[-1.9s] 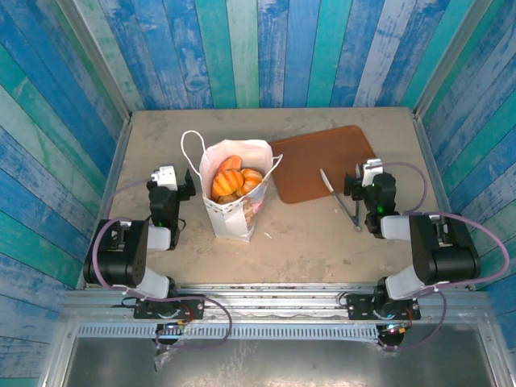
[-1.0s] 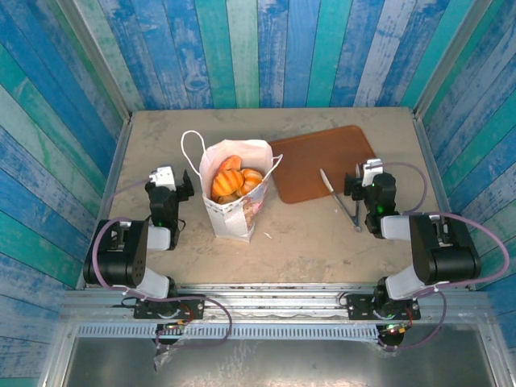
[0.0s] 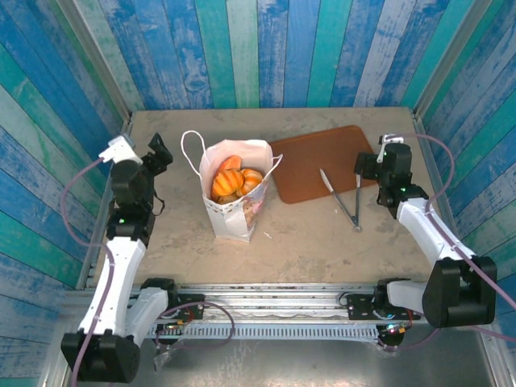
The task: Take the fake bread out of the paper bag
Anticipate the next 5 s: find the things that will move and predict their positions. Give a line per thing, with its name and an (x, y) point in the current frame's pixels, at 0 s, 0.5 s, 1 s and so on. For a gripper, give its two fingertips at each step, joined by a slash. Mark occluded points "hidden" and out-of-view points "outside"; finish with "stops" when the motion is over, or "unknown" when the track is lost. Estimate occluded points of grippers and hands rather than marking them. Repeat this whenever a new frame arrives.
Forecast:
white paper bag: (236, 187) (236, 187) (236, 187) (235, 187) (234, 187) (233, 186) (227, 179) (222, 171) (220, 167) stops
striped croissant: (228, 182) (228, 182) (228, 182) (227, 182) (226, 181) (225, 181) (218, 173) (213, 166) (211, 162) stops
ring-shaped bread: (248, 182) (248, 182) (248, 182) (247, 182) (246, 181) (245, 181) (239, 173) (233, 165) (231, 161) stops
reddish bread loaf: (228, 168) (228, 168) (228, 168) (228, 167) (227, 167) (227, 166) (219, 159) (213, 151) (211, 147) (209, 145) (208, 143)
pale bread roll: (228, 198) (228, 198) (228, 198) (228, 198) (227, 197) (226, 197) (218, 189) (213, 182) (210, 177) (209, 174) (208, 173)
robot's left gripper: (132, 150)/(158, 136) (138, 159)/(164, 148) (180, 165)/(198, 159) (196, 161)/(208, 159) (200, 156)/(211, 156) (204, 156)/(204, 156) (199, 146)/(199, 146) (195, 142)/(195, 142) (191, 136)/(191, 136) stops
robot's right gripper: (361, 155)/(391, 159) (356, 167)/(382, 171) (355, 172)/(381, 177) (354, 167)/(380, 172) (355, 163)/(382, 166) (362, 156)/(383, 158) (373, 162)/(389, 164) (375, 171)/(385, 173) (369, 176)/(379, 177) (355, 179)/(371, 181) (349, 183)/(365, 183)

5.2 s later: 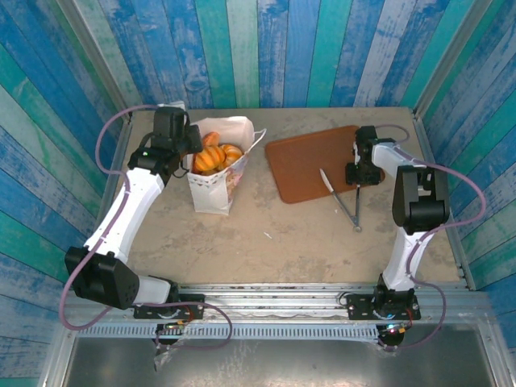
white paper bag: (218, 164) (218, 164) (218, 164) (219, 161) (222, 150) (218, 143) (221, 140) (224, 138) (228, 135) stops
brown tray: (324, 164) (327, 169) (328, 175) stops
white-tipped metal tongs: (348, 198) (346, 207) (339, 216) stops
striped croissant: (209, 158) (210, 158) (209, 157) (210, 155) (211, 147) (209, 142) (212, 140) (217, 137) (221, 135) stops
ring-shaped bread: (229, 157) (230, 157) (228, 156) (230, 155) (231, 149) (227, 148) (231, 146) (235, 144) (239, 142) stops
reddish bread loaf: (208, 143) (210, 143) (210, 142) (212, 139) (210, 127) (212, 123) (217, 121) (222, 119) (227, 117) stops
pale bread roll: (208, 173) (209, 173) (206, 172) (207, 170) (207, 164) (202, 158) (204, 155) (208, 152) (211, 149) stops
robot's left gripper: (190, 133)/(190, 133) (191, 132)/(191, 132) (192, 133)/(192, 133) (193, 132)/(193, 132) (194, 118)/(194, 118) (200, 111)/(200, 111) (207, 102)/(207, 102) stops
robot's right gripper: (349, 184)/(365, 184) (348, 195)/(364, 195) (340, 205)/(356, 205) (338, 204)/(354, 205) (337, 189)/(365, 190) (354, 195)/(385, 201) (354, 216)/(383, 226) (334, 231)/(362, 237) (323, 232)/(352, 236) (323, 225)/(349, 229) (322, 222)/(346, 225)

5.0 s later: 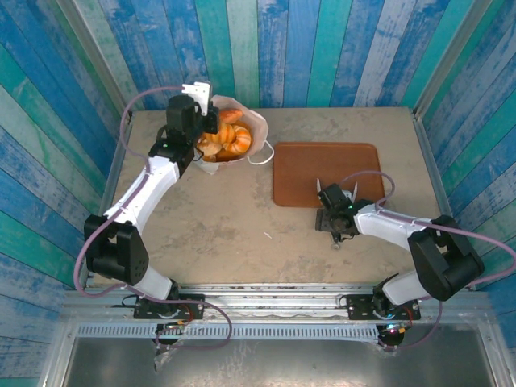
white paper bag: (228, 134) (228, 134) (228, 134) (228, 134) (227, 134) (225, 137) (231, 150) (235, 161) stops
white-tipped metal tongs: (336, 214) (329, 213) (313, 215) (308, 213) (308, 210) (310, 205) (310, 193) (308, 193) (289, 190) (275, 187) (270, 184)
striped croissant: (219, 134) (219, 134) (218, 132) (218, 132) (217, 133) (216, 135) (225, 157) (231, 181) stops
ring-shaped bread: (237, 140) (237, 140) (236, 139) (236, 139) (235, 138) (232, 135) (239, 156) (243, 170) stops
reddish bread loaf: (227, 116) (229, 118) (228, 118) (227, 118) (226, 118) (220, 117) (231, 136) (239, 151) stops
pale bread roll: (210, 148) (209, 147) (209, 146) (209, 146) (208, 147) (206, 150) (213, 161) (221, 164) stops
robot's left gripper: (211, 103)/(211, 103) (211, 104)/(211, 104) (210, 104)/(210, 104) (209, 104)/(209, 104) (209, 105)/(209, 105) (208, 116)/(208, 116) (218, 123)/(218, 123) (230, 125)/(230, 125) stops
robot's right gripper: (322, 222)/(345, 225) (324, 222)/(338, 223) (303, 226)/(320, 224) (297, 220)/(320, 220) (304, 218)/(312, 218) (307, 210)/(312, 210) (311, 199)/(317, 198) (303, 200)/(311, 199) (287, 196)/(296, 193) (274, 198)/(284, 191) (270, 195)/(280, 187)

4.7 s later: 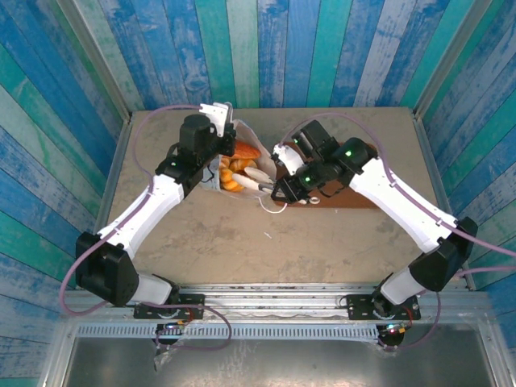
white-tipped metal tongs: (272, 186) (268, 183) (263, 185) (264, 183) (302, 175) (340, 167) (357, 165) (368, 165) (372, 166) (373, 168) (376, 171)
striped croissant: (231, 180) (231, 180) (231, 181) (232, 178) (273, 158) (313, 139) (335, 139) (353, 143) (358, 146) (359, 149) (360, 152)
robot's right gripper: (273, 197)/(282, 190) (268, 194)/(278, 185) (264, 195)/(273, 186) (266, 192)/(272, 186) (286, 180)/(293, 176) (332, 170)/(339, 169) (357, 173)/(361, 177) (364, 166)/(367, 171) (363, 166)/(366, 173) (362, 169)/(366, 178) (370, 171)/(374, 181)

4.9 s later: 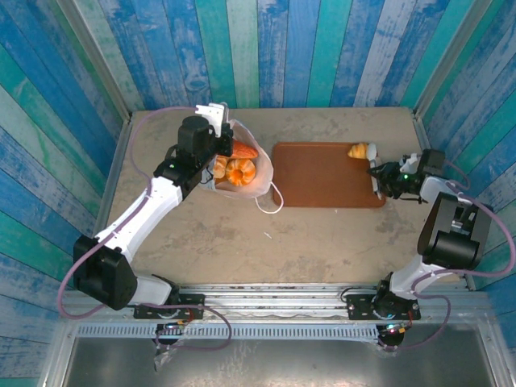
white-tipped metal tongs: (375, 170) (379, 172) (383, 175) (352, 172) (299, 179) (277, 182) (271, 184) (268, 184) (265, 183) stops
robot's right gripper: (368, 171)/(373, 181) (374, 173)/(379, 183) (377, 177)/(383, 186) (346, 171)/(354, 176) (294, 186)/(304, 183) (269, 191)/(279, 187) (268, 193)/(280, 188) (264, 193)/(277, 187) (261, 192)/(274, 187) stops

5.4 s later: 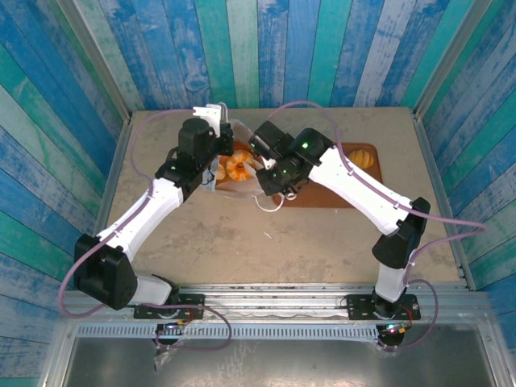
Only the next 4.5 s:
white-tipped metal tongs: (268, 179) (281, 175) (322, 170) (366, 179) (373, 190) (377, 194) (383, 195) (386, 194) (386, 190) (386, 187)
ring-shaped bread: (240, 165) (248, 155) (284, 135) (341, 143) (353, 163) (359, 173) (366, 180) stops
robot's right gripper: (266, 188)/(275, 184) (276, 183)/(285, 179) (314, 178)/(324, 175) (362, 185)/(372, 186) (365, 196)/(374, 198) (371, 197)/(380, 200) (377, 200)/(385, 204) (380, 201)/(388, 205) (380, 195)/(391, 201) (380, 191)/(390, 197)

